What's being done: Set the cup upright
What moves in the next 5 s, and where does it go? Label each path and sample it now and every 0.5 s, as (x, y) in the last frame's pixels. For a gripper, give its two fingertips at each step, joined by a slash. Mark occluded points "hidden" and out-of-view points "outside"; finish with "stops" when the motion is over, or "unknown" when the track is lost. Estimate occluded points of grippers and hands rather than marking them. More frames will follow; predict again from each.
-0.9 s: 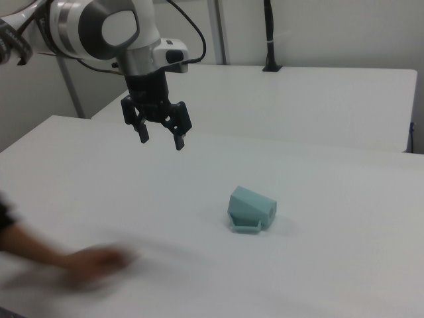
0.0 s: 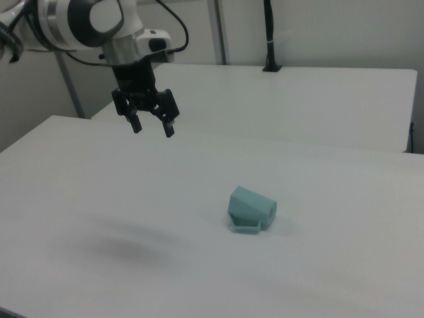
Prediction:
teal faceted mug: (252, 209) (252, 209) (252, 209) (252, 209) (252, 209) (252, 210) (252, 210) (246, 196) (239, 182) (223, 177) (189, 194)
gripper: (170, 134)/(140, 130) (187, 146)/(170, 155) (202, 162)/(192, 178) (218, 175)/(209, 194) (236, 183)/(226, 201) (244, 189)/(234, 204) (252, 194)/(248, 202) (253, 193)/(252, 195) (257, 173)/(256, 173) (224, 163)/(223, 163) (177, 191)/(177, 191)

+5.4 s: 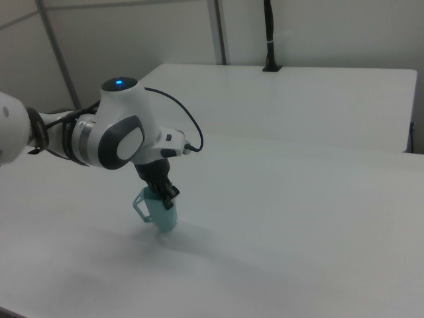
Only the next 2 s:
gripper: (170, 207)/(169, 206) (170, 208)/(169, 207) (169, 212)/(168, 210) (171, 197)/(154, 184) (180, 150)/(153, 137)

